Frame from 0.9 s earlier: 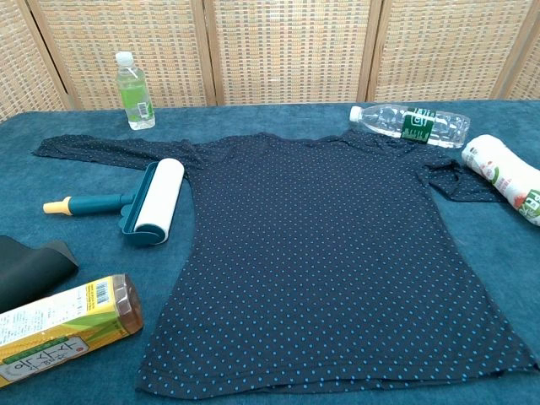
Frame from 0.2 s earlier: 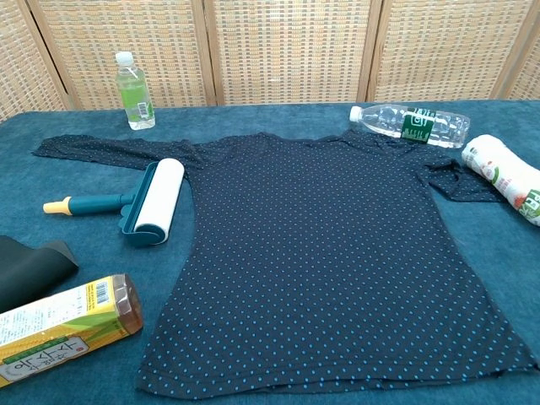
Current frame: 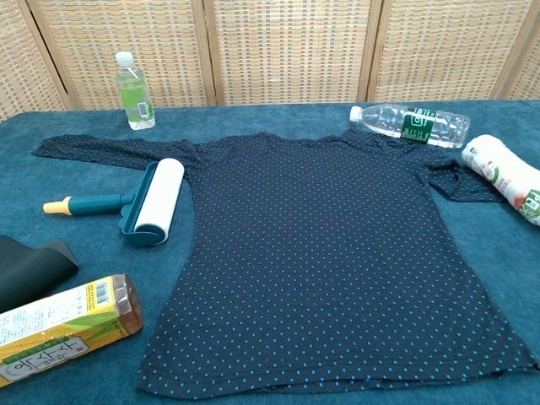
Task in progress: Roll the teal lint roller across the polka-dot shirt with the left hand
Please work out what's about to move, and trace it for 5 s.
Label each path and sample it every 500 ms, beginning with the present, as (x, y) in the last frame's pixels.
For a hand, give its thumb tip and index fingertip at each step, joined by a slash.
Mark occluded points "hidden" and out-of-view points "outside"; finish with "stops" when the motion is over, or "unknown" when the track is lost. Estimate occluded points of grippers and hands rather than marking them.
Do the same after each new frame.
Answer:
teal lint roller: (135, 202) (135, 202) (135, 202) (135, 202) (135, 202) (135, 202) (135, 202) (133, 206) (142, 180) (175, 171) (198, 185)
left robot hand: outside outside outside (21, 181)/(36, 158) (49, 198)/(62, 177) (75, 206)/(85, 187) (89, 217)/(99, 193) (90, 224)/(97, 201) (96, 192)/(101, 169) (130, 179)/(136, 157) (152, 187)/(160, 166)

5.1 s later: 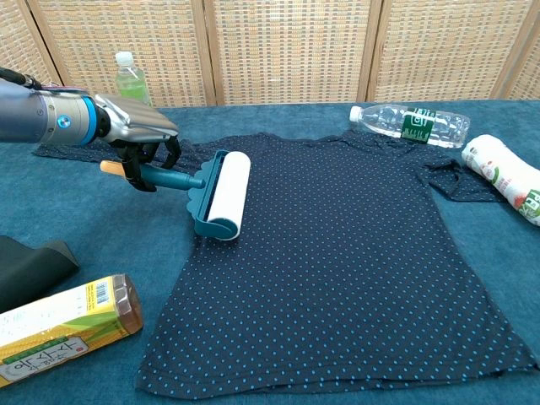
teal lint roller: (202, 188) (220, 199) (261, 203) (303, 208) (255, 204) (184, 198) (240, 202) (308, 218) (246, 202) (193, 188) (157, 179)
left robot hand: (155, 190)/(165, 168) (174, 195)/(185, 175) (213, 198)/(225, 178) (253, 207)/(264, 186) (206, 202)/(219, 181) (136, 198)/(148, 177) (192, 201)/(204, 179) (256, 219)/(268, 197) (197, 203)/(208, 181) (144, 190)/(154, 168) (109, 183)/(118, 161)

